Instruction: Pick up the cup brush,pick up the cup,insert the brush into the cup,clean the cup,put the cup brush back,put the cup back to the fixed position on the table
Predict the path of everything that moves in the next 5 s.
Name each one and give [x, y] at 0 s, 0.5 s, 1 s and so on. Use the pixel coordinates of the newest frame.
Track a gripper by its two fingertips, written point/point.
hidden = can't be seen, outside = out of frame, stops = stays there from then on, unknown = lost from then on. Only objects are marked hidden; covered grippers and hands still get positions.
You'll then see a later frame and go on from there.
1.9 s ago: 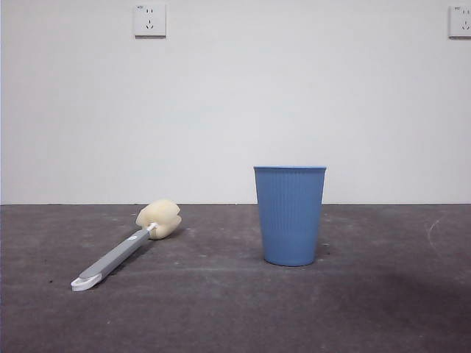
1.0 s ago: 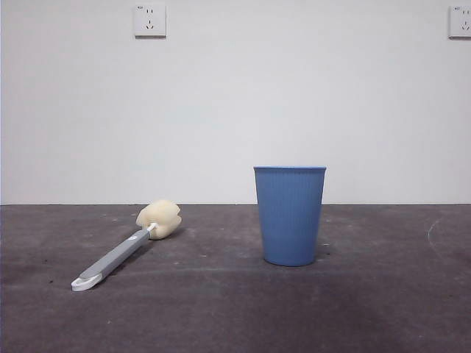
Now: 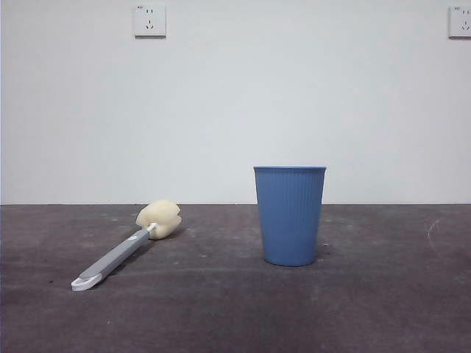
sponge cup brush with gray handle: [131, 243] [131, 243] [131, 243] [131, 243] [131, 243] [143, 235] [149, 159] [99, 80] [101, 84] [102, 87] [105, 86]
left gripper: outside [49, 127]/[114, 82] [56, 203]/[131, 188] [60, 251]/[127, 251] [84, 270]/[104, 274] [87, 255]/[106, 258] [80, 163]/[99, 167] [11, 72]/[28, 76] [7, 72]/[21, 75] [4, 71]/[18, 75] [7, 69]/[21, 73]
right gripper: outside outside outside outside outside outside outside [350, 130]/[402, 179] [304, 185]/[356, 211] [269, 227]/[319, 237] [266, 241]/[300, 246]

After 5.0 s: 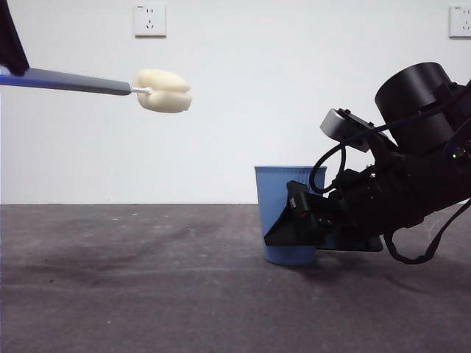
sponge cup brush with gray handle: [105, 86] [105, 90] [109, 105] [125, 128] [155, 166] [182, 184] [201, 188] [170, 187] [179, 184] [193, 193] [96, 206]
blue ribbed plastic cup: [290, 214] [290, 206] [306, 188] [350, 164] [382, 175] [355, 194] [324, 200] [321, 202] [322, 202] [321, 204] [318, 208]
left gripper: [7, 69]/[21, 73] [4, 71]/[18, 75] outside outside [0, 141]/[7, 144] [24, 151]/[37, 157] [51, 158]/[67, 168] outside outside [81, 164]/[99, 173] outside
right gripper: [266, 241]/[300, 246] [268, 242]/[299, 245] [293, 228]/[325, 226] [368, 206]/[385, 194] [432, 209]/[422, 185] [412, 224]/[395, 195] [382, 230]/[365, 199] [378, 231]/[360, 199] [380, 231]/[361, 199] [381, 230]/[362, 199] [375, 231]/[358, 201]

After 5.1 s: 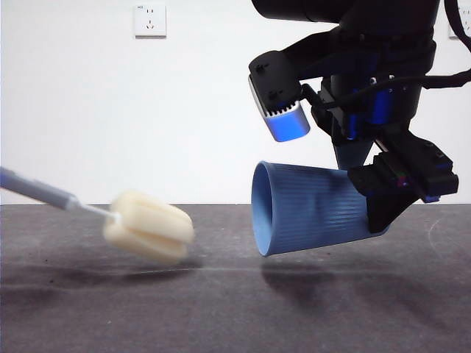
sponge cup brush with gray handle: [85, 207] [103, 132] [121, 198] [122, 239] [124, 245] stops
blue ribbed plastic cup: [317, 208] [287, 133] [295, 3] [309, 0] [308, 0] [301, 103] [282, 185] [292, 204] [297, 202] [306, 205] [308, 206]
left gripper: outside outside [58, 190]/[78, 193] [82, 240]/[98, 239] [127, 223]/[136, 222] [87, 71]/[120, 43] [42, 78]/[76, 50] [36, 86]/[71, 58] [31, 92]/[66, 65] [29, 93]/[64, 67] [25, 96]/[60, 72]
right gripper: [375, 231]/[358, 201] [312, 180]/[335, 161] [274, 6]/[330, 28] [290, 0]/[341, 13] [287, 0]/[338, 10] [278, 146]/[327, 151] [262, 225]/[305, 224] [273, 245]/[314, 243] [279, 259]/[330, 253] [311, 219]/[372, 218] [361, 143]/[424, 162]

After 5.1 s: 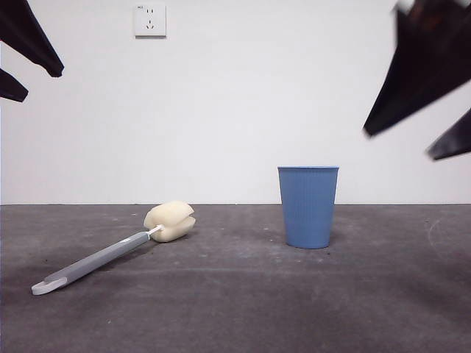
left gripper: [24, 96]/[59, 73] [16, 107]/[48, 86] [0, 118]/[32, 98] [0, 118]/[31, 99] outside outside outside outside outside outside outside
right gripper: [367, 133]/[431, 155] [423, 6]/[449, 43] [412, 0]/[436, 26] [412, 0]/[436, 27] [412, 0]/[437, 27] [412, 0]/[437, 27] [412, 0]/[437, 27] [412, 0]/[437, 27] [416, 0]/[440, 25] [433, 0]/[456, 11] outside

